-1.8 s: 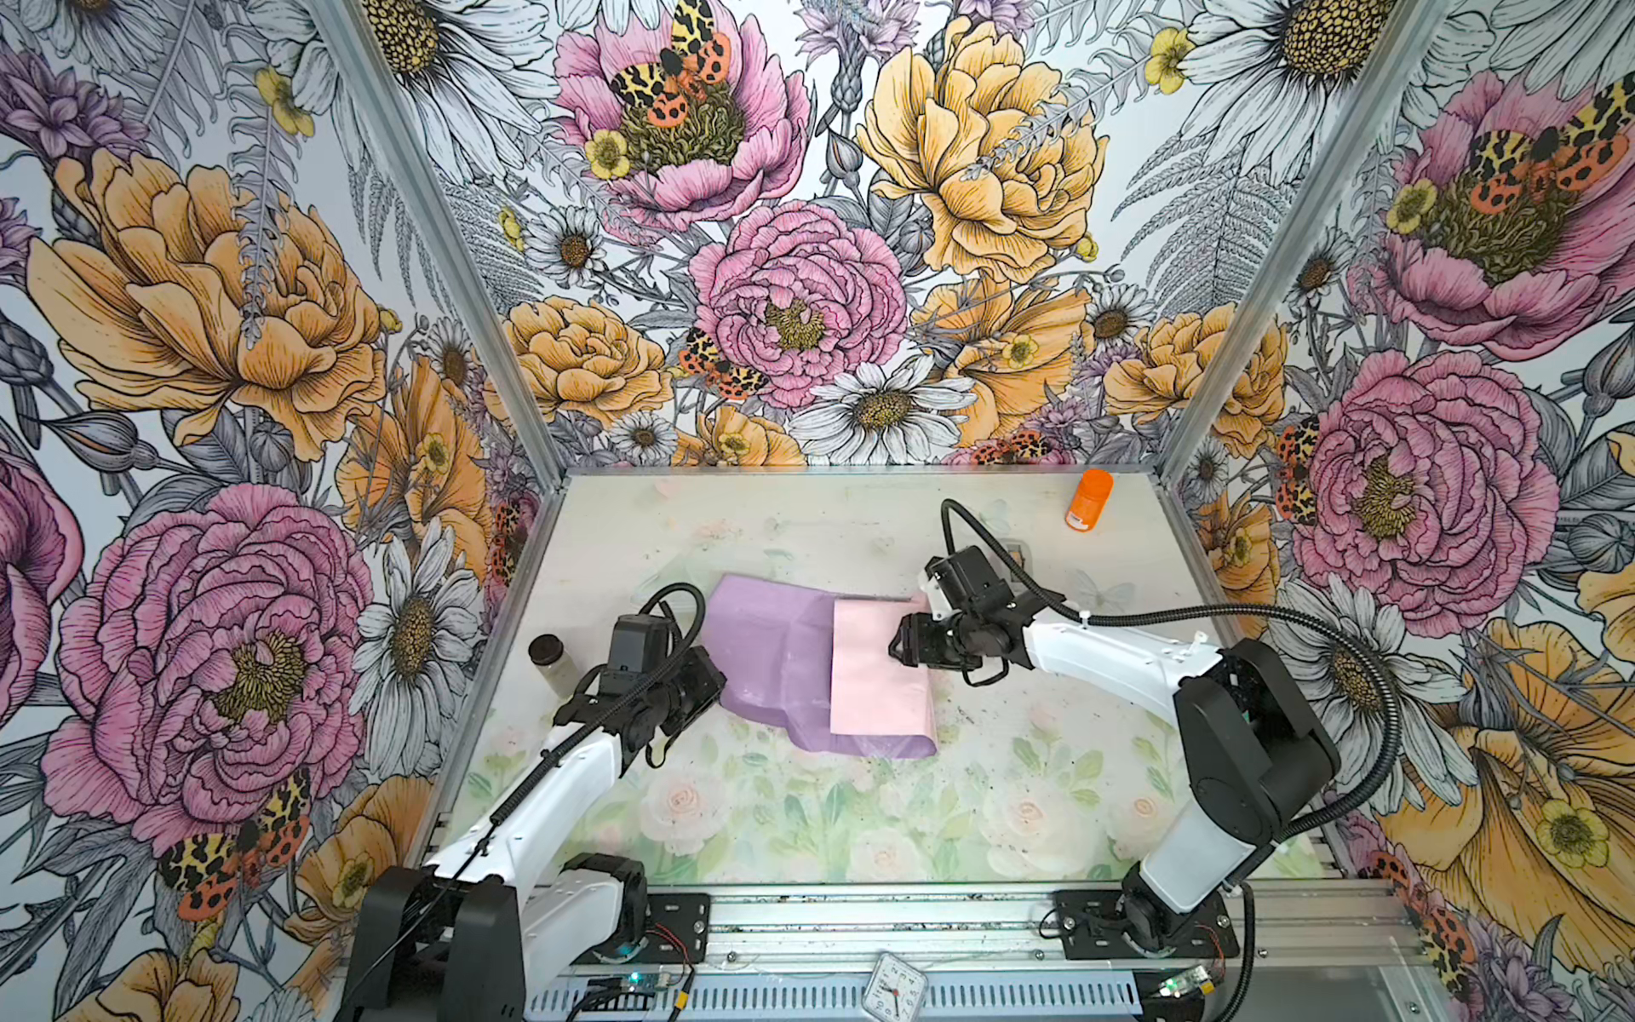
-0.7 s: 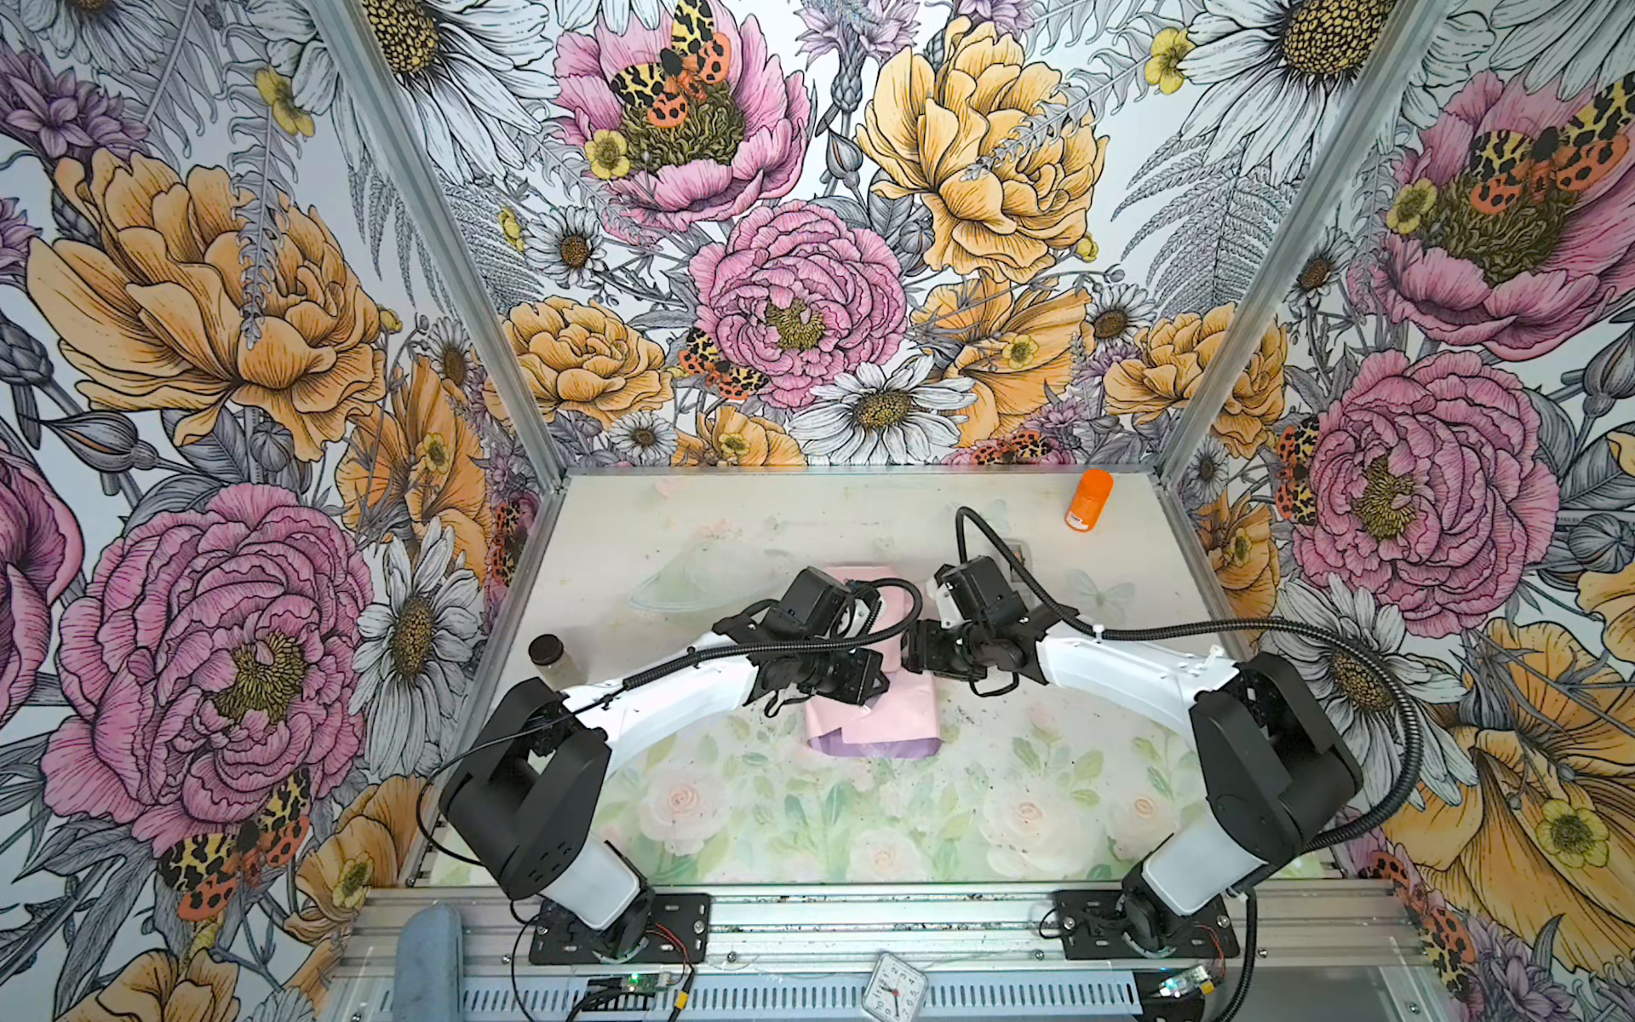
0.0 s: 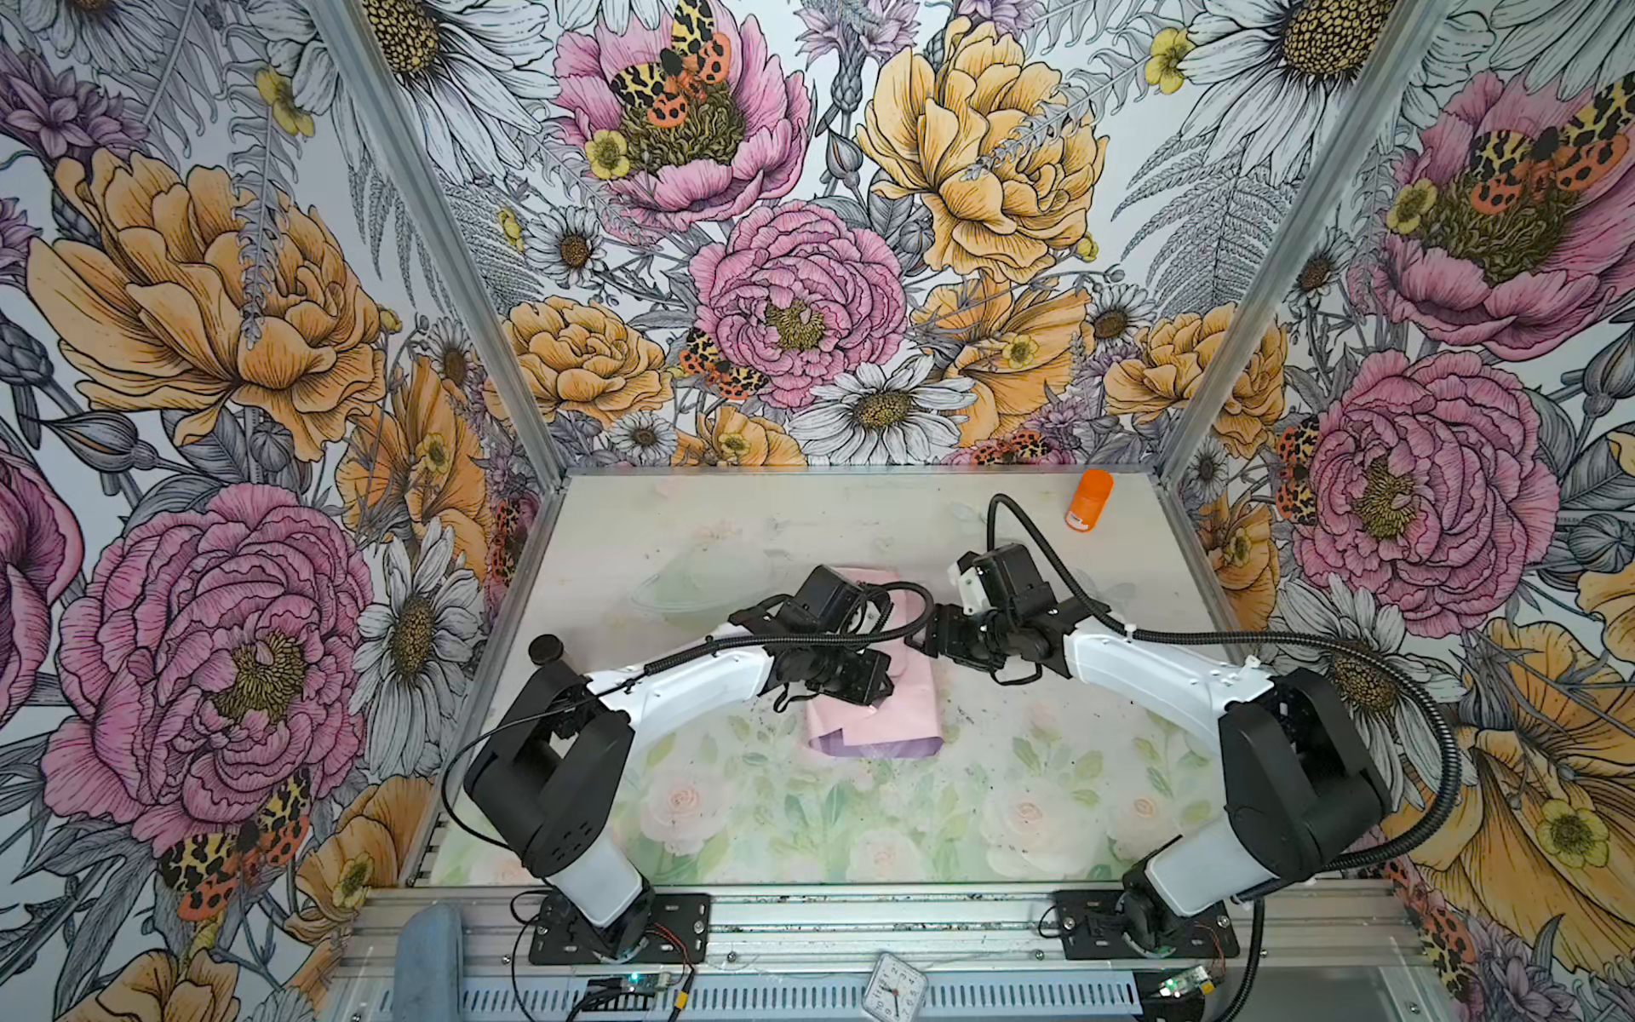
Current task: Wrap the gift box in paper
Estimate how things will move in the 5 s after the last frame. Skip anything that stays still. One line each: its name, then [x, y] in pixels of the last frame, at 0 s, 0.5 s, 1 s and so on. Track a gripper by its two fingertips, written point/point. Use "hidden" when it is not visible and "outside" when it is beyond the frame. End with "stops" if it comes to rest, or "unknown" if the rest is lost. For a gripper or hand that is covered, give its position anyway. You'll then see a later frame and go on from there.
robot's left gripper: [891, 691]/[891, 691] [893, 686]/[903, 689] [798, 638]/[832, 627] [823, 661]/[855, 648] [835, 654]/[869, 642] [824, 653]/[857, 641] [823, 629]/[856, 617] stops
robot's right gripper: [907, 639]/[943, 649] [907, 641]/[933, 648] [907, 640]/[931, 646] [901, 639]/[932, 649] [905, 641]/[927, 648] [909, 630]/[941, 643] [916, 640]/[938, 650] [922, 676]/[936, 683] [928, 693]/[930, 694] [931, 670]/[957, 684] [909, 632]/[940, 642]

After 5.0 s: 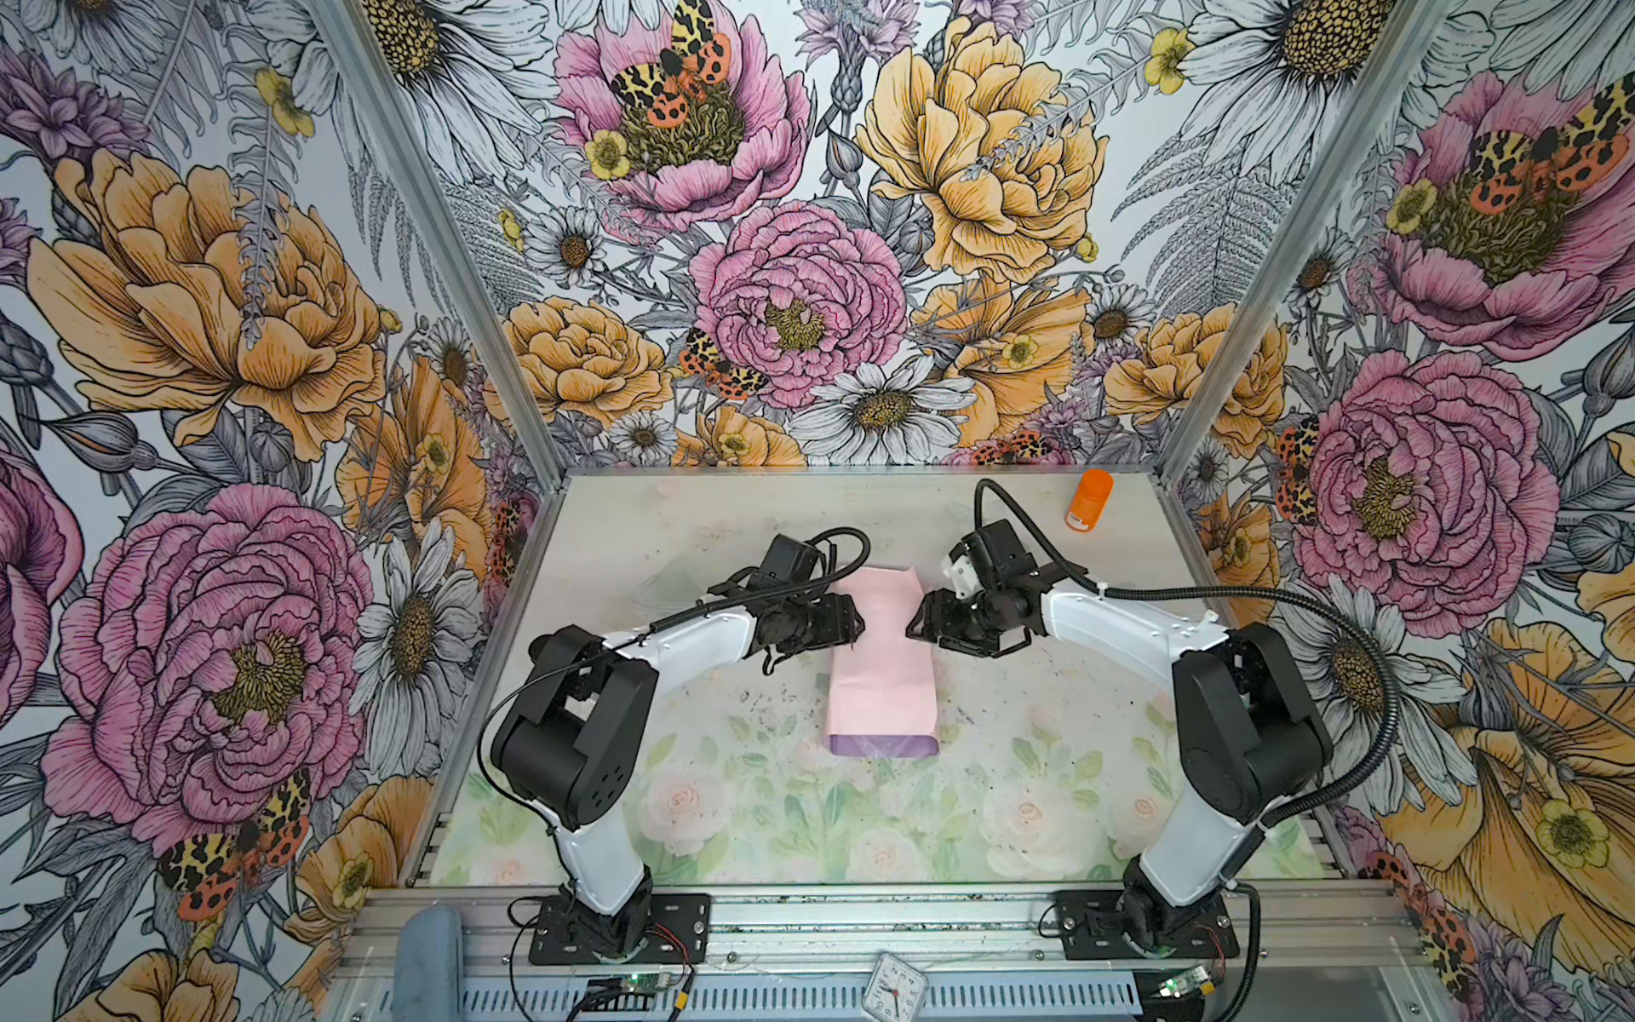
robot's left gripper: [825, 634]/[863, 626] [836, 633]/[871, 630] [830, 634]/[866, 633] [844, 591]/[873, 591] [875, 634]/[892, 635] [876, 634]/[893, 635] [899, 613]/[913, 614] [909, 625]/[918, 626] stops
robot's right gripper: [908, 633]/[939, 642] [901, 637]/[927, 643] [907, 639]/[925, 644] [908, 639]/[926, 644] [906, 639]/[929, 645] [915, 642]/[938, 648] [917, 646]/[932, 651] [921, 643]/[942, 648] [1030, 582]/[1047, 591] [1024, 564]/[1036, 571] [1014, 573]/[1023, 580]

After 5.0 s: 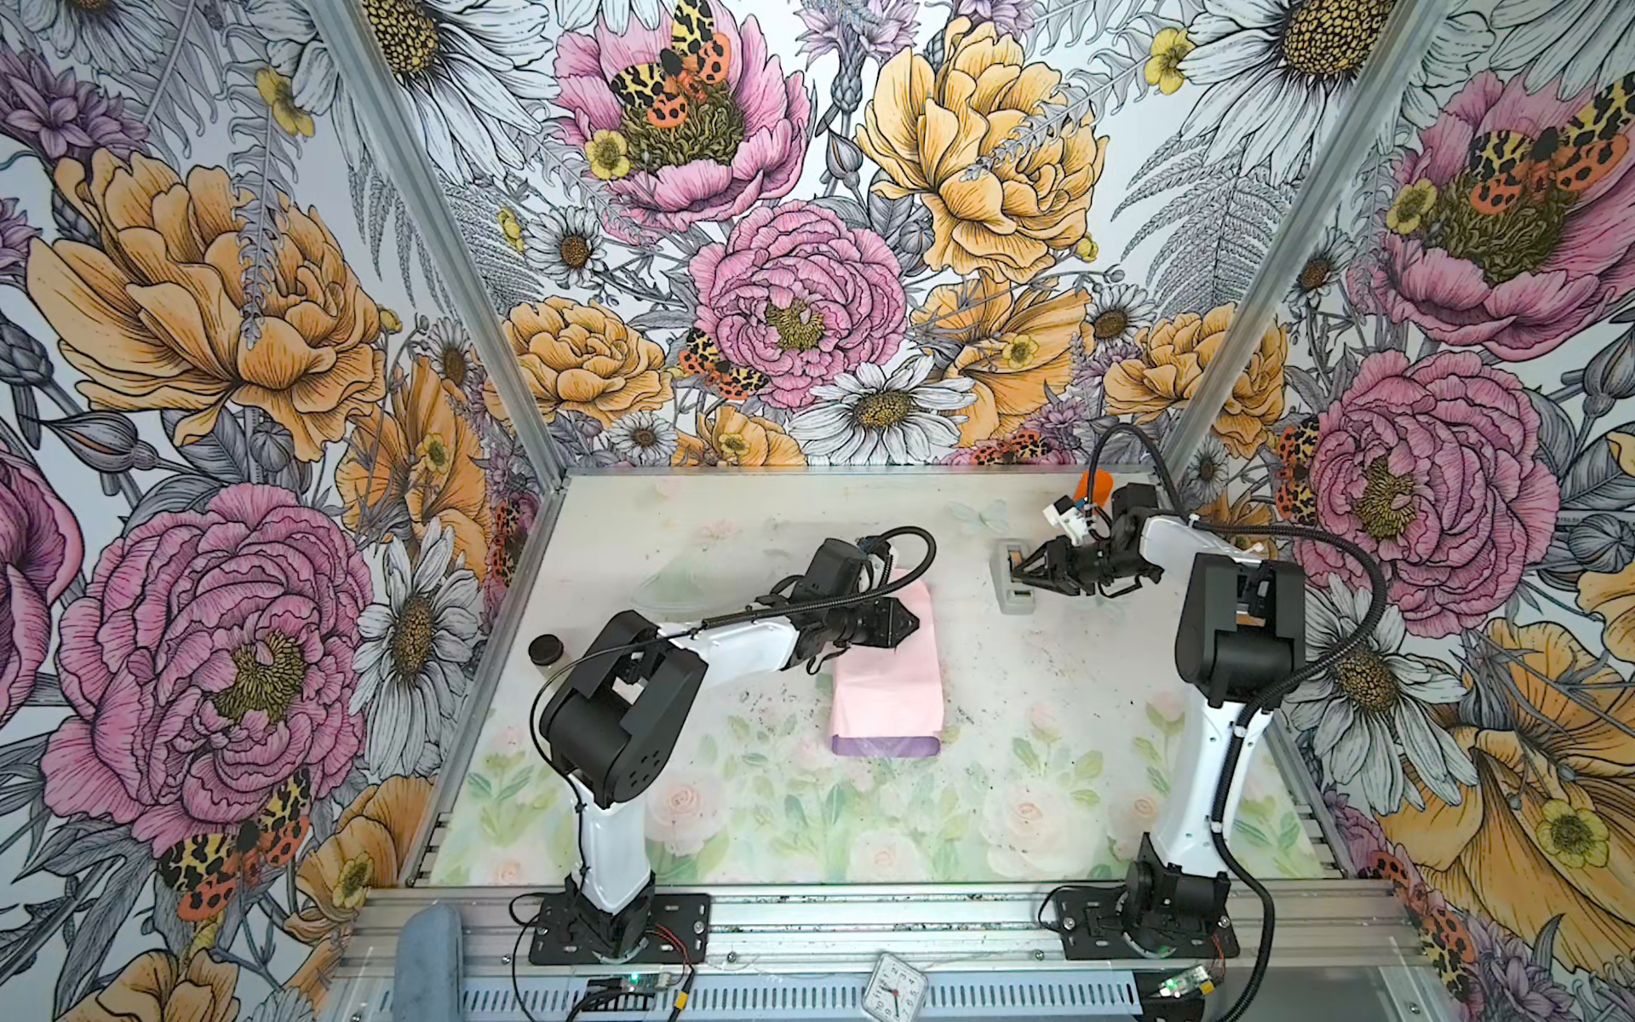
piece of clear tape: [1017, 583] [1017, 583] [1017, 583] [1017, 583] [1017, 584] [1019, 594] [1022, 604] [1022, 613] stops
robot's right gripper: [1014, 573]/[1023, 580] [1014, 581]/[1021, 586] [1012, 581]/[1017, 584] [1015, 583]/[1016, 583] [1021, 583]/[1021, 583] [1028, 588]/[1028, 588] [1026, 609]/[1026, 610] [1023, 621]/[1023, 621] [1028, 620]/[1029, 620] [1031, 619]/[1031, 619] [1037, 630]/[1037, 630]

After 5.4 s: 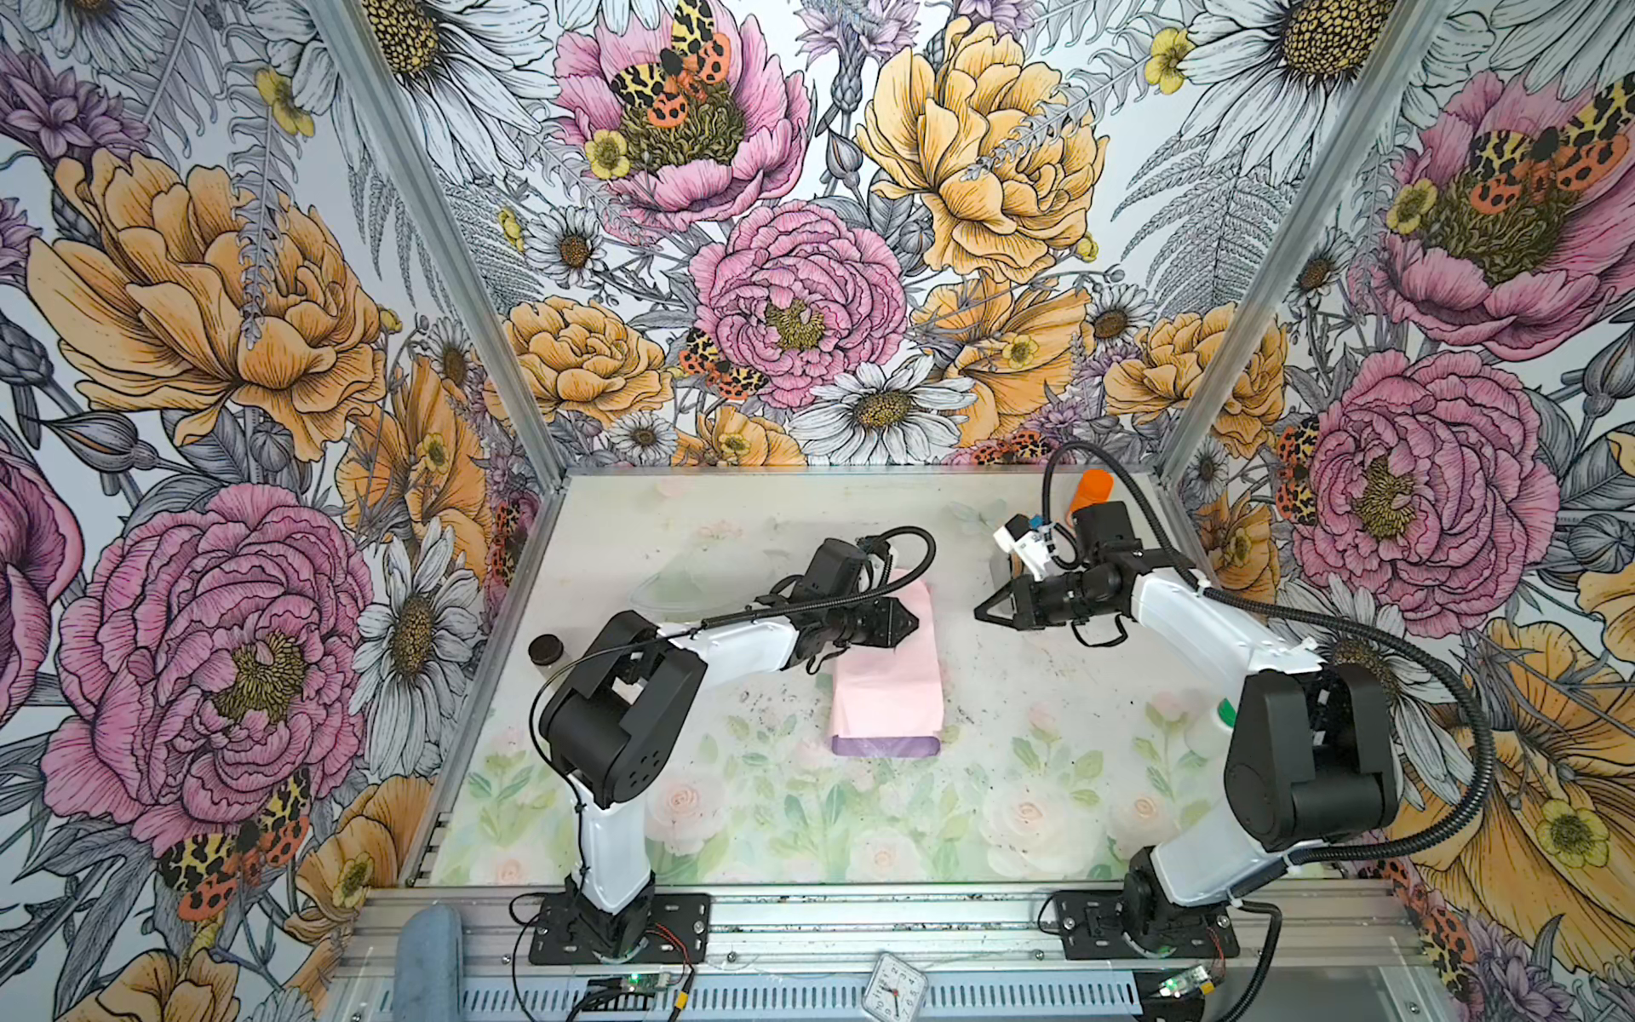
piece of clear tape: [973, 613] [938, 649] stops
robot's right gripper: [978, 614]/[979, 614] [945, 653]/[945, 653] stops

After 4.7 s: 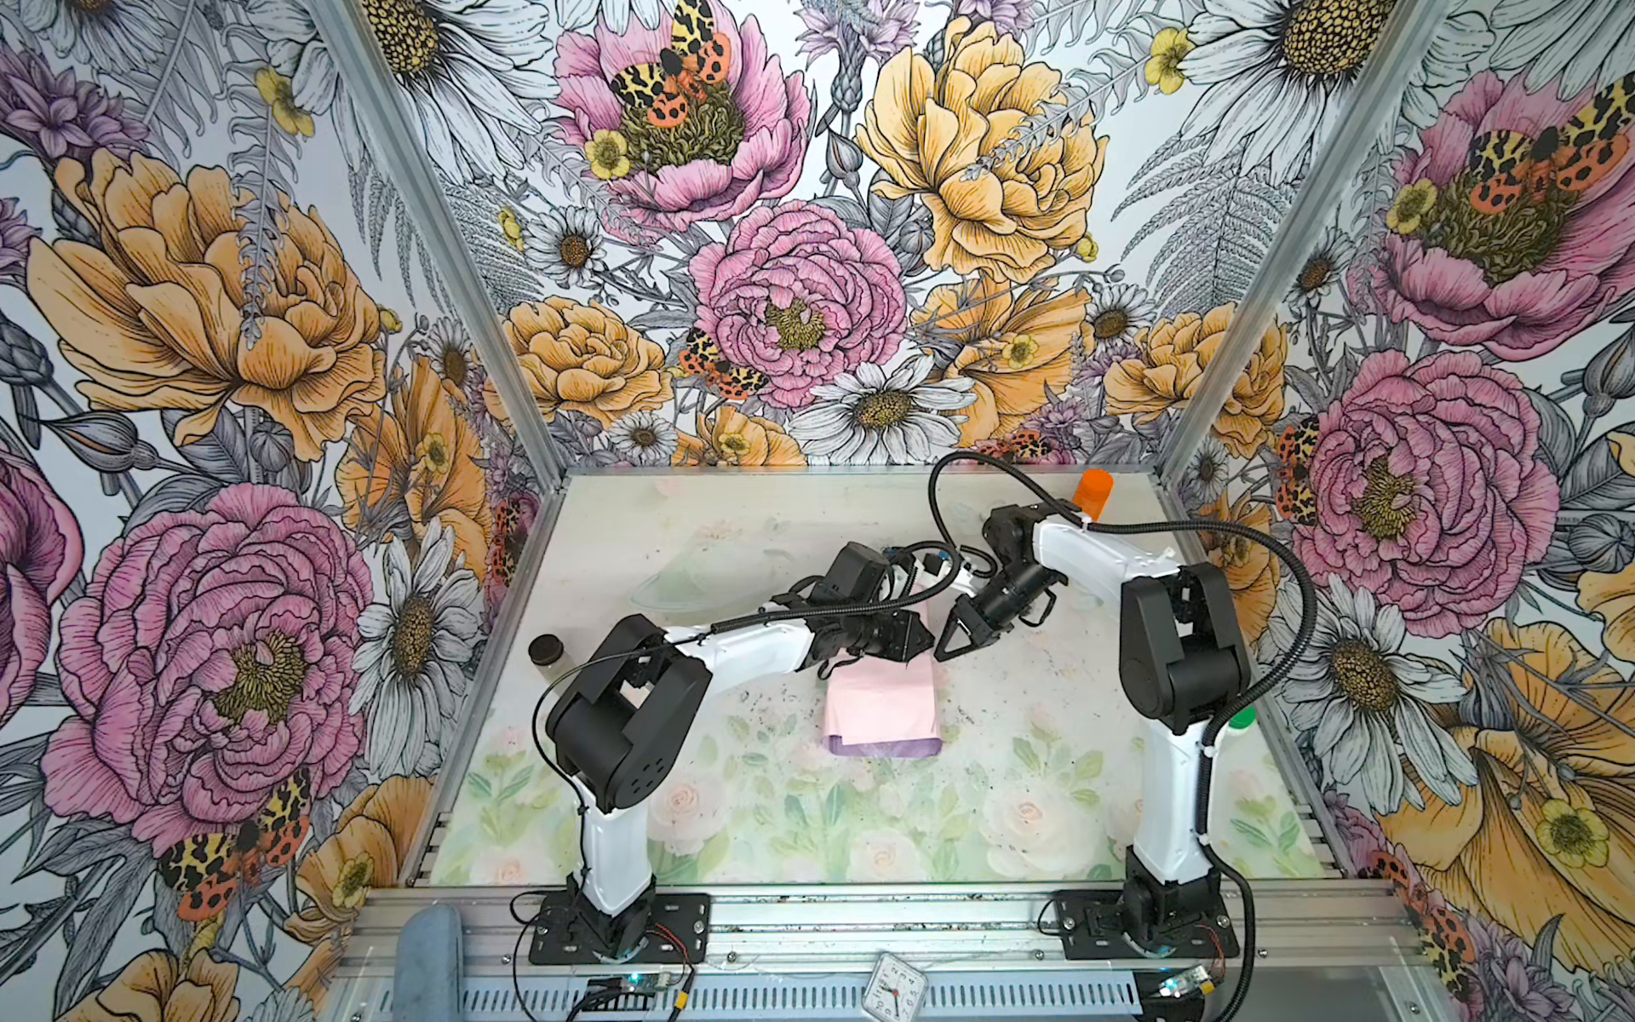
robot's left gripper: [927, 641]/[933, 642] [924, 641]/[929, 642] [925, 640]/[930, 641] [924, 640]/[929, 641] [924, 640]/[929, 641] [924, 640]/[929, 641] [920, 636]/[931, 638] [898, 582]/[922, 592] [898, 614]/[915, 655] [906, 631]/[919, 672] [888, 607]/[909, 630]
robot's right gripper: [939, 659]/[939, 659] [939, 660]/[941, 659] [939, 658]/[944, 657] [935, 656]/[941, 655] [934, 651]/[944, 649] [958, 638]/[971, 637] [951, 638]/[960, 636] [951, 633]/[956, 628] [941, 644]/[942, 636] stops

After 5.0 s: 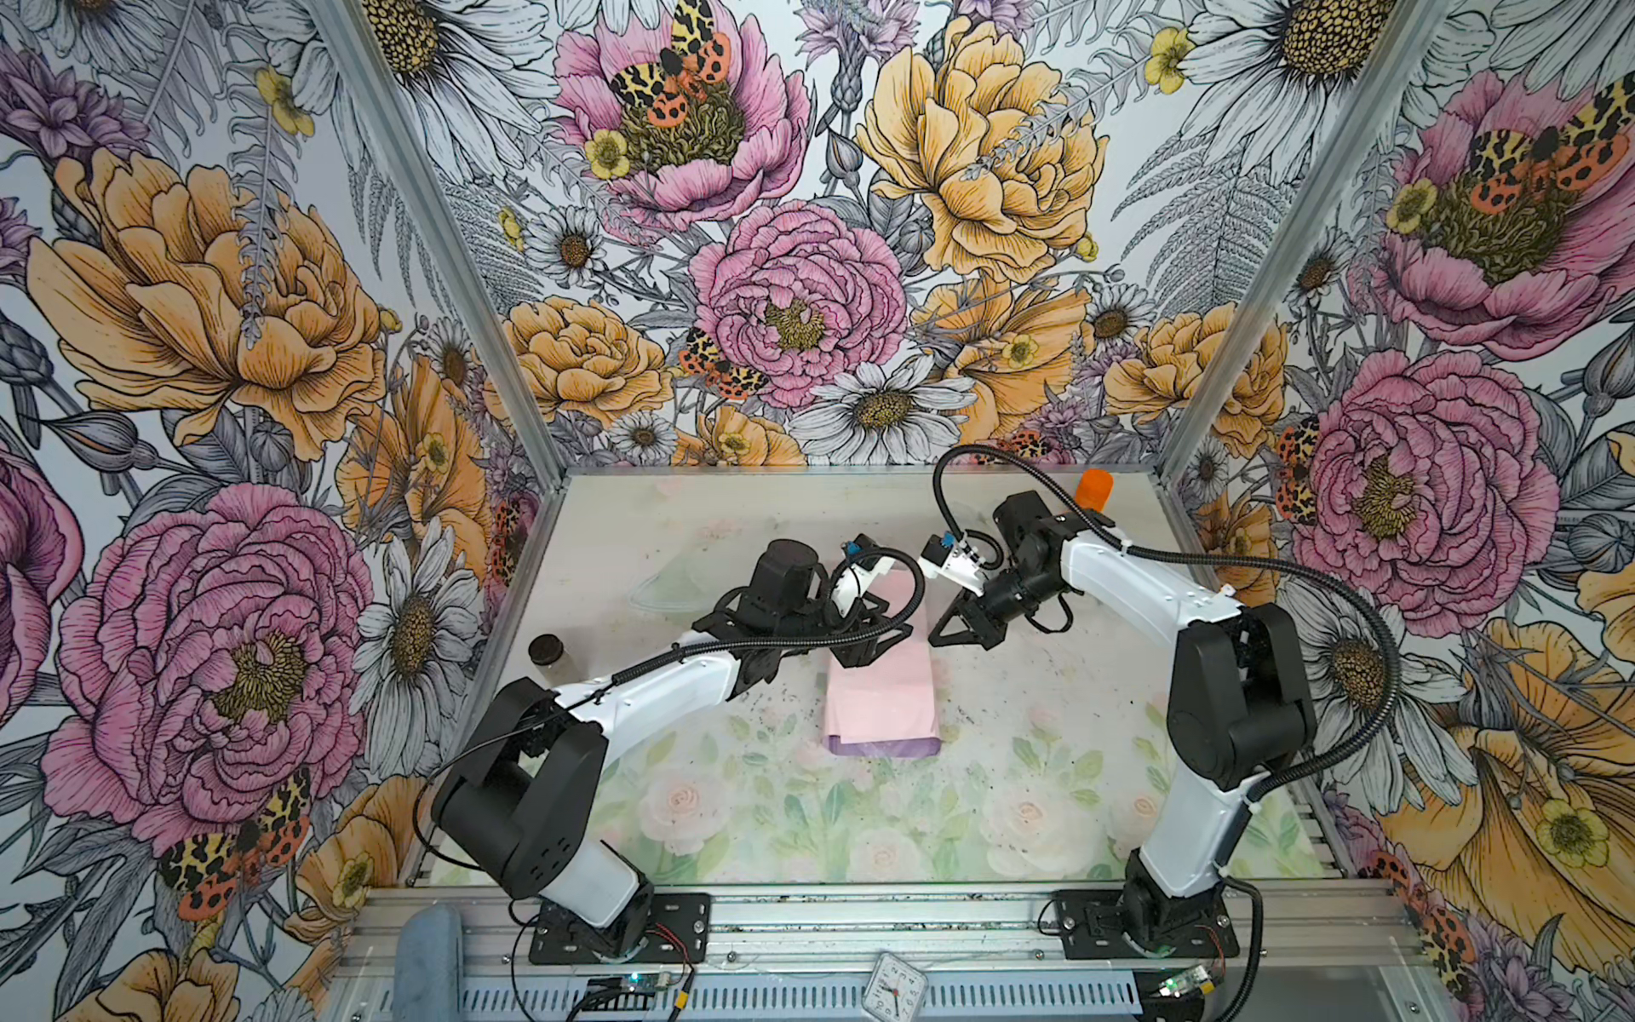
robot's left gripper: [888, 607]/[909, 630] [896, 618]/[905, 625] [921, 623]/[922, 625] stops

